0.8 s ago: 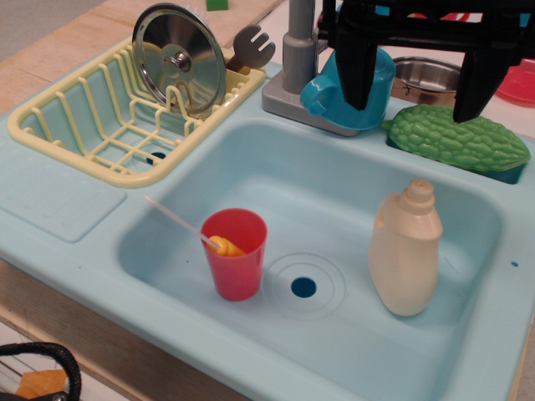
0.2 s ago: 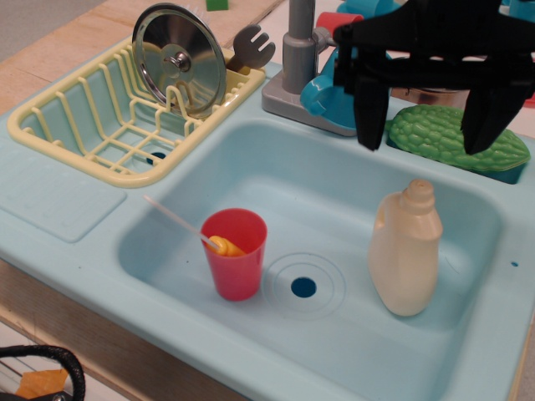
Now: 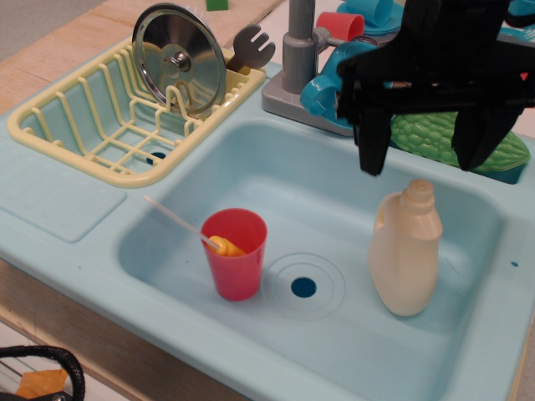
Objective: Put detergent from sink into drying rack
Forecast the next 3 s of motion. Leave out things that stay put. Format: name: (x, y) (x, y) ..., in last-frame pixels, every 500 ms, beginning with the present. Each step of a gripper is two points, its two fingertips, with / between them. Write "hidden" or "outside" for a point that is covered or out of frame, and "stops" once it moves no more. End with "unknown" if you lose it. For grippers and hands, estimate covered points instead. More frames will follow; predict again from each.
cream detergent bottle: (405, 250) (405, 250) (410, 250) (375, 189) (322, 117) (240, 56) (191, 30)
black robot gripper: (374, 175)/(468, 170) (385, 219)/(474, 205) (392, 246)/(454, 231) (359, 185)/(423, 171) (304, 114)/(367, 100) (217, 50)/(277, 36) (164, 19)/(224, 5)

